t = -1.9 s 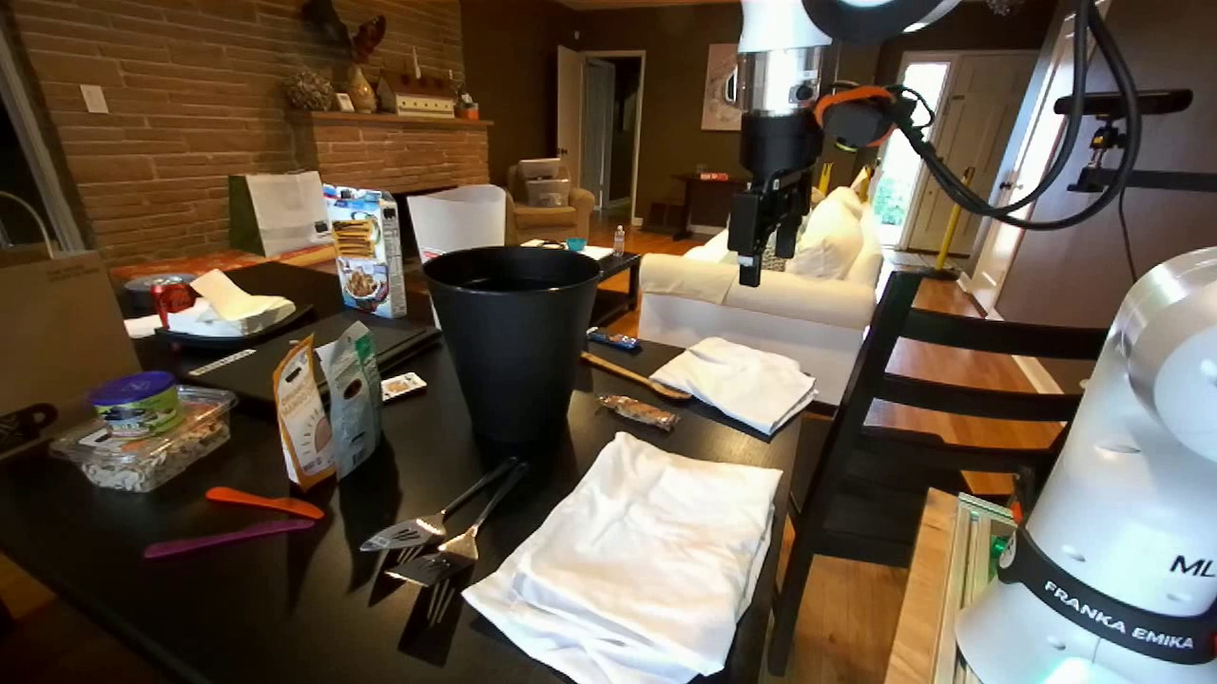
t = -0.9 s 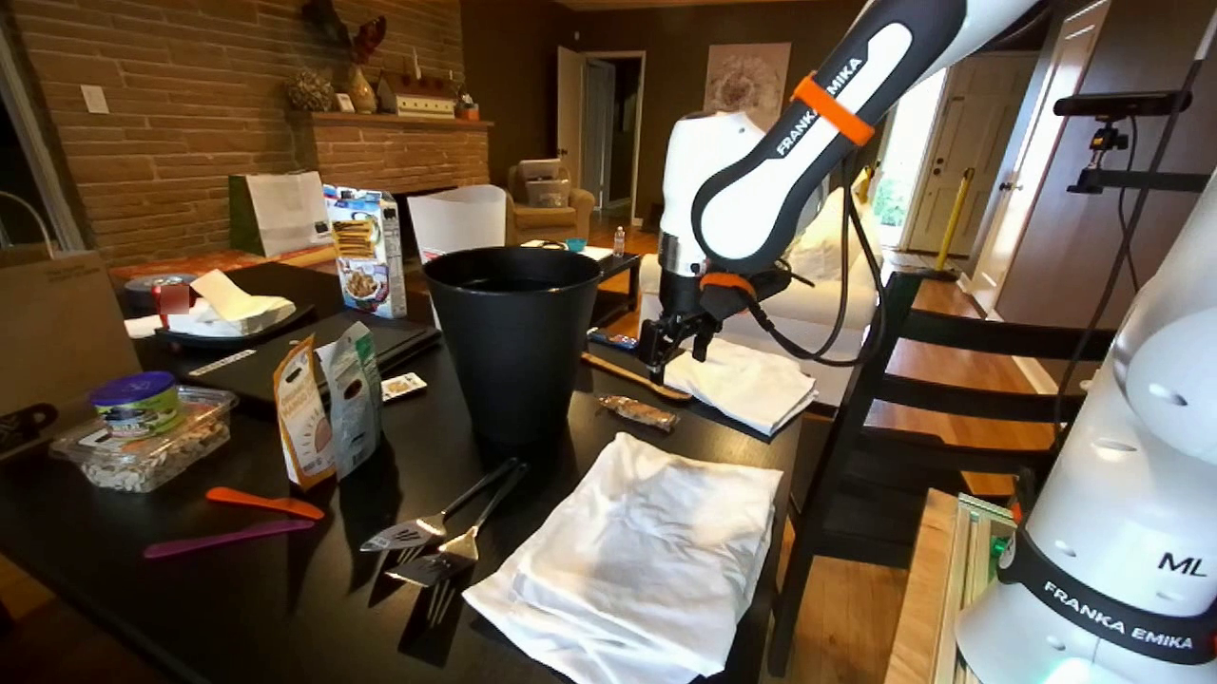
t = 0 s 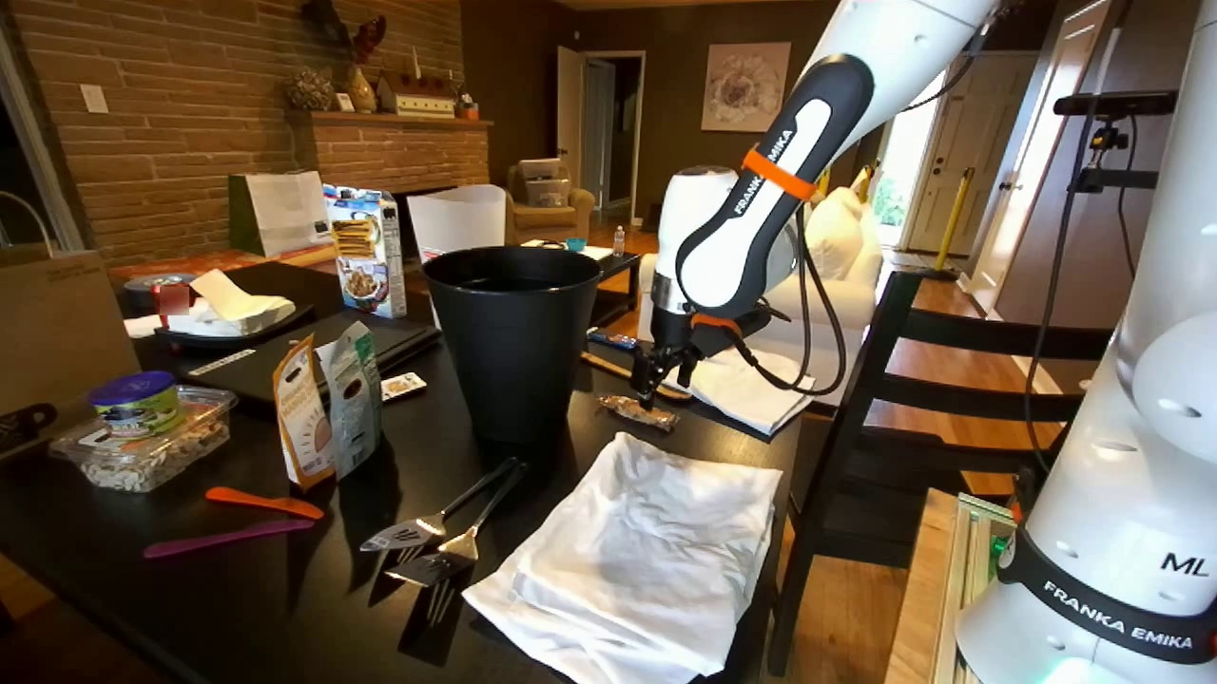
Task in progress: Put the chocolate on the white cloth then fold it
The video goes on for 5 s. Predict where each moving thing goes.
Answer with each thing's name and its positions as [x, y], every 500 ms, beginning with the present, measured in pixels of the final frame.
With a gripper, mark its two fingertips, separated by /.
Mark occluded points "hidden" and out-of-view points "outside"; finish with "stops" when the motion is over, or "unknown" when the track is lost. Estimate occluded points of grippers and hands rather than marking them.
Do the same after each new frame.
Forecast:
wrapped chocolate bar: [637, 412] [637, 412] [637, 412] [641, 412] [646, 410] [652, 386] [680, 374] [692, 376] [696, 396] [685, 428] [683, 461]
gripper: [682, 385]/[647, 406] [665, 391]/[633, 411] [659, 393]/[627, 412] [649, 405]/[634, 414] [648, 406]/[638, 412] [649, 384]/[639, 389] [675, 367]/[663, 372] [691, 372]/[678, 378] [697, 390]/[684, 397] [694, 422]/[680, 429] [690, 449]/[675, 458]

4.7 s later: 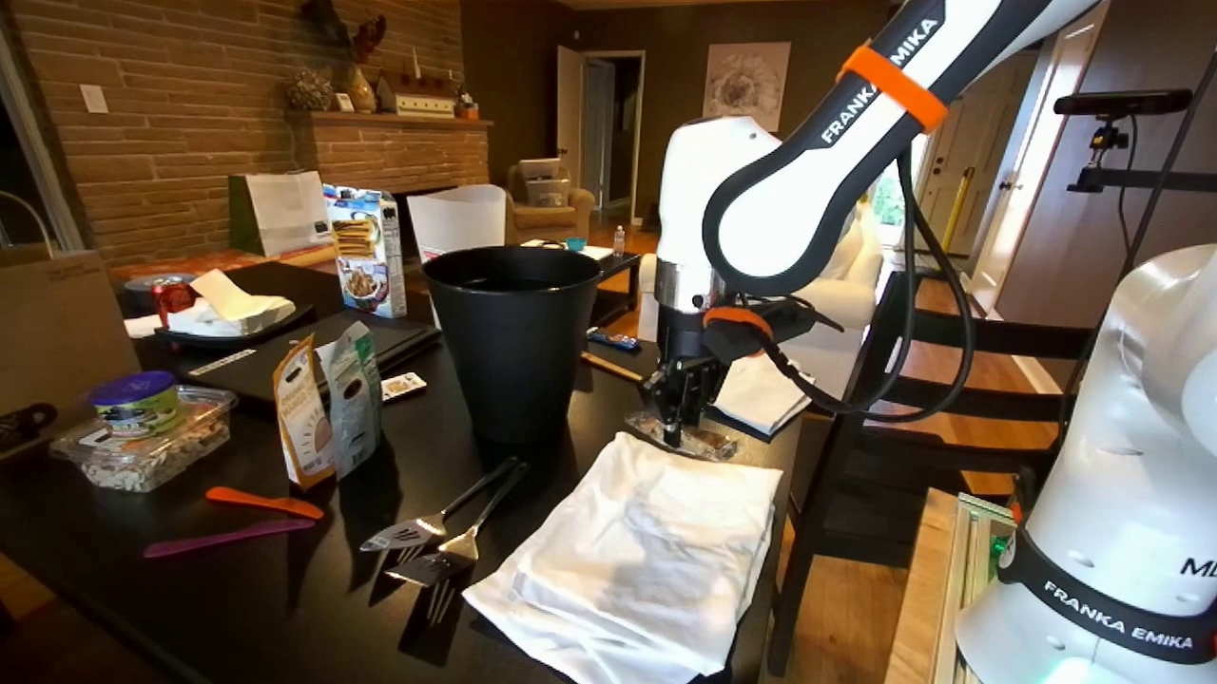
wrapped chocolate bar: [681, 439] [684, 472] [688, 506] [690, 528] [690, 528] [690, 528] [690, 528] [690, 525] [688, 519] [685, 498] [683, 458]
large white cloth: [635, 557] [635, 557] [635, 557] [635, 557] [635, 557] [635, 557] [635, 557] [635, 554] [635, 550] [635, 519] [638, 469]
gripper: [688, 433]/[673, 441] [692, 455]/[677, 464] [708, 451]/[668, 473] [707, 422]/[658, 448] [701, 411]/[658, 435] [674, 402]/[630, 422] [655, 415]/[609, 434] [638, 438]/[607, 451] [631, 433]/[624, 435] [640, 413]/[637, 414] [653, 366]/[650, 366]

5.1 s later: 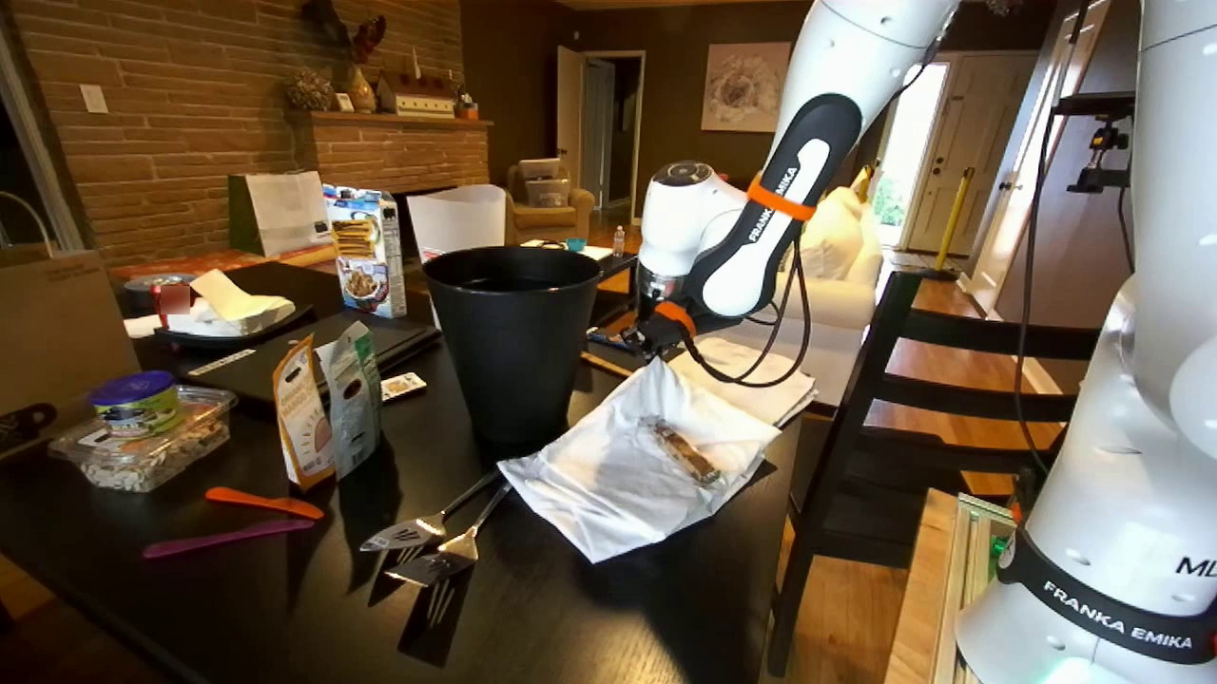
gripper: [654, 362]/[651, 363] [655, 345]/[653, 346] [668, 340]/[648, 348] [710, 368]/[667, 386] [731, 407]/[685, 427] [725, 428]/[679, 450] [704, 438]/[663, 457] [692, 457]/[674, 465] [684, 449]/[671, 454] [678, 438]/[663, 440] [673, 437]/[649, 438]

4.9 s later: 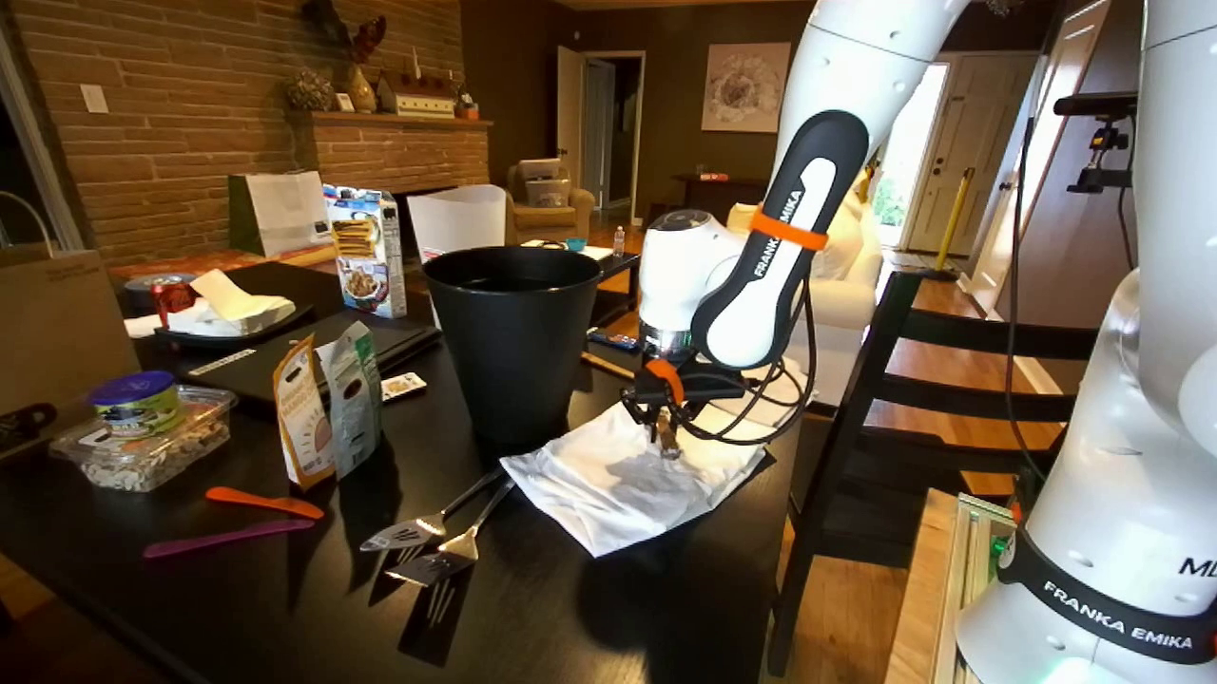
gripper: [670, 436]/[653, 437] [681, 426]/[637, 428] [686, 378]/[635, 380] [689, 357]/[640, 362] [686, 361]/[639, 365] [678, 378]/[633, 384] [661, 389]/[634, 391] [652, 383]/[648, 383] [656, 360]/[654, 360] stops

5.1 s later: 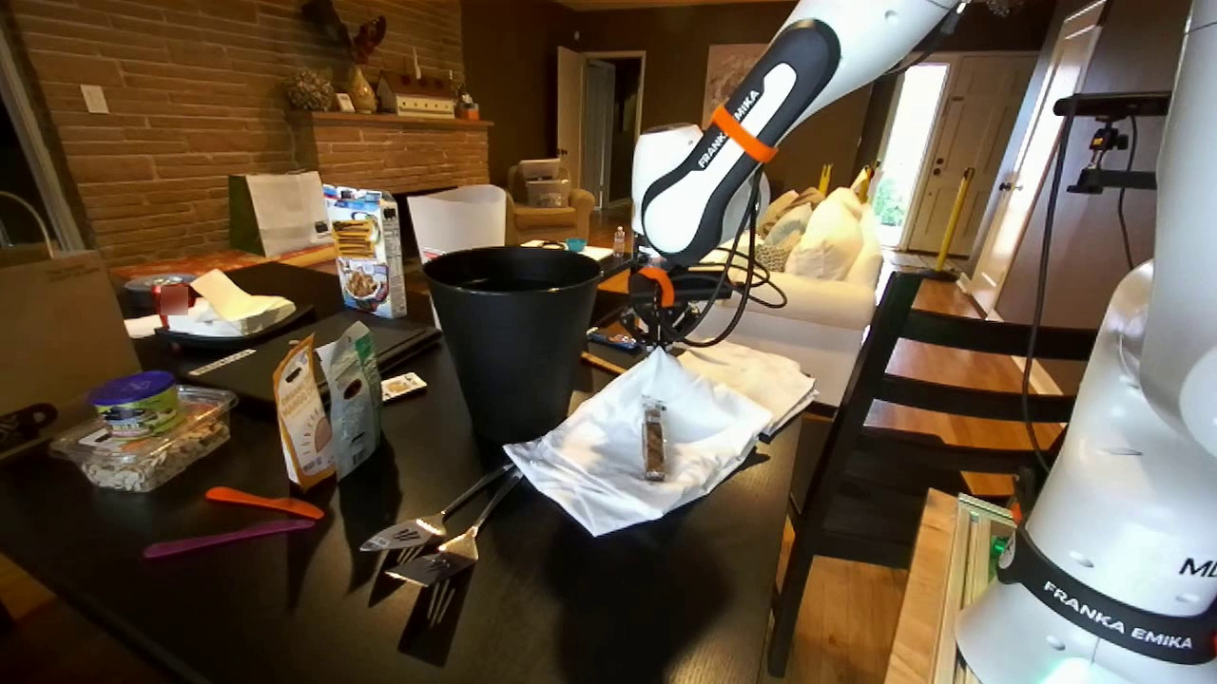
wrapped chocolate bar: [654, 443] [656, 446] [654, 454] [654, 454] [654, 454] [654, 454] [653, 451] [651, 436] [663, 415] [659, 424] [648, 439]
gripper: [659, 360]/[657, 360] [661, 367]/[658, 368] [668, 358]/[651, 358] [688, 372]/[642, 375] [697, 413]/[644, 422] [688, 442]/[635, 451] [665, 450]/[633, 455] [657, 432]/[641, 433] [678, 417]/[663, 416] [676, 419]/[661, 416] [677, 421]/[646, 414]

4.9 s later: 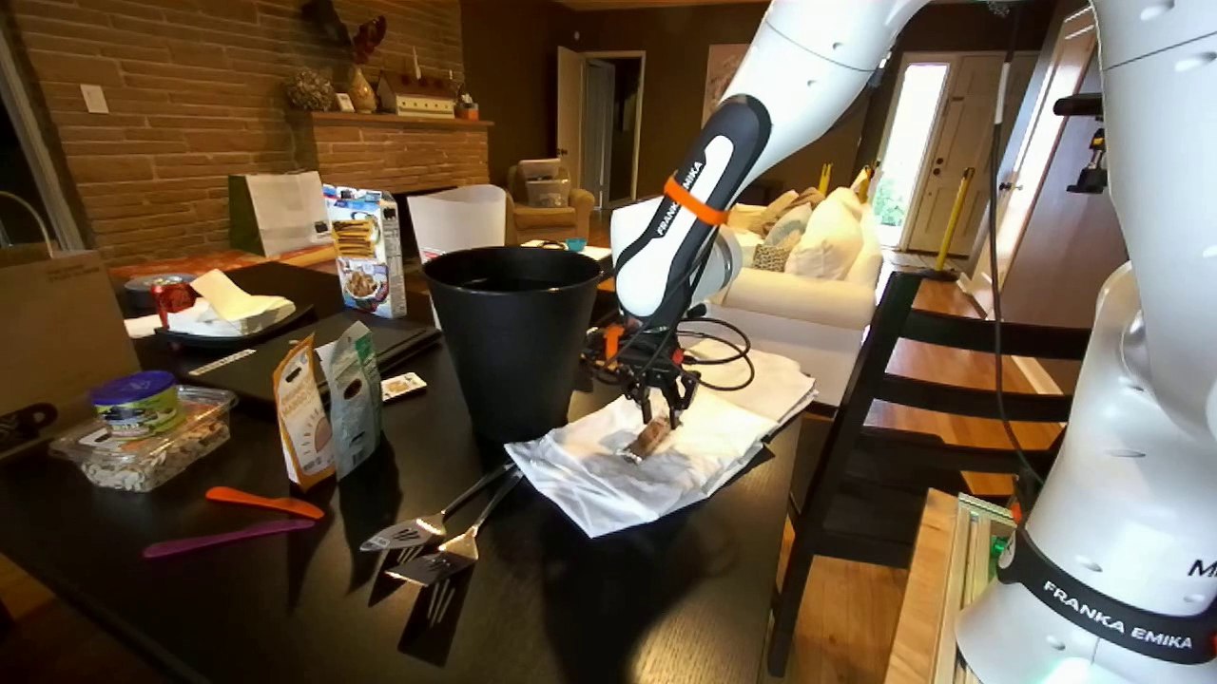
gripper: [675, 424]/[650, 420] [683, 398]/[637, 387] [684, 374]/[637, 366] [680, 377]/[634, 375] [664, 386]/[634, 387] [655, 368]/[648, 368] [661, 350]/[658, 350] [664, 361]/[636, 363] [663, 373]/[619, 377] [657, 380]/[633, 383] [652, 378]/[650, 378]

